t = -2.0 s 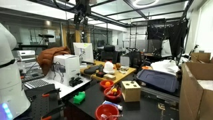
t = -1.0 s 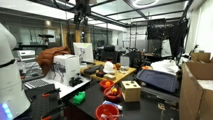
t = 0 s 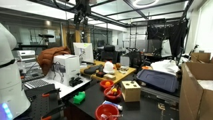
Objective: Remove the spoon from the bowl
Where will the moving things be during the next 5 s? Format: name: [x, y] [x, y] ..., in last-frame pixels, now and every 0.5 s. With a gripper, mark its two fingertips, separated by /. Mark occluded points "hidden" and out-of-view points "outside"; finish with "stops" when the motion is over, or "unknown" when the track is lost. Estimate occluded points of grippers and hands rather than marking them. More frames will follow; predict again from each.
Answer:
gripper: [86, 25]/[78, 30] [86, 25]/[78, 30] [86, 25]/[78, 30] [92, 34]/[84, 37] [96, 51]/[90, 51] [94, 65]/[91, 63] [94, 77]/[93, 74] [95, 84]/[96, 80] [98, 85]/[99, 81] [104, 88]/[105, 83] [114, 92]/[113, 86]

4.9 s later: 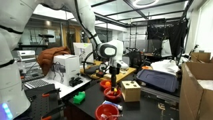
gripper: [113, 91]/[112, 86] [115, 100]/[114, 94] [112, 108]/[113, 101] [111, 114]/[114, 106] [113, 115]/[116, 107] [114, 116]/[117, 108] outside/[119, 114] [124, 116]/[126, 108] [122, 116]/[124, 108] outside/[123, 114] [114, 119]/[120, 112]

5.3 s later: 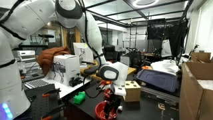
gripper: [107, 118]/[115, 113] outside/[112, 117] [104, 116]/[112, 112] [101, 116]/[111, 114] [99, 117]/[111, 117] [97, 117]/[109, 117] [98, 117]/[110, 117] [102, 111]/[113, 111] [105, 111]/[116, 111] outside/[122, 119] outside

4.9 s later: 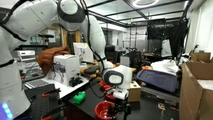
silver spoon: [110, 115] [110, 115] [110, 115] [111, 116] [110, 109] [109, 102] [107, 89] [105, 81] [101, 77] [94, 78] [91, 82]
gripper: outside outside/[124, 118] [111, 119]/[122, 117] outside/[118, 119] [114, 118]/[115, 118] [115, 108]/[116, 107] [116, 90]/[116, 90] [113, 80]/[113, 80] [108, 77]/[108, 77] [100, 78]/[100, 78] [97, 83]/[97, 83]

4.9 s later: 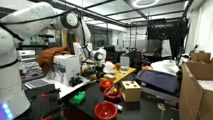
silver spoon: [91, 81] [91, 84] [90, 87] [90, 89] [90, 90] [91, 93] stops
gripper: [97, 82]/[97, 82] [97, 87]/[97, 86] [96, 89]/[96, 88] [96, 90]/[96, 90] [97, 91]/[97, 91] [98, 92]/[97, 90] [102, 87]/[99, 83] [102, 77]/[98, 72] [105, 70]/[100, 66] [110, 62]/[104, 61] [114, 52]/[108, 52]

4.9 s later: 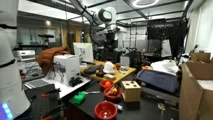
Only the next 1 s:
gripper: [114, 54]/[107, 53] [116, 46]/[110, 47] [115, 43]/[109, 43]

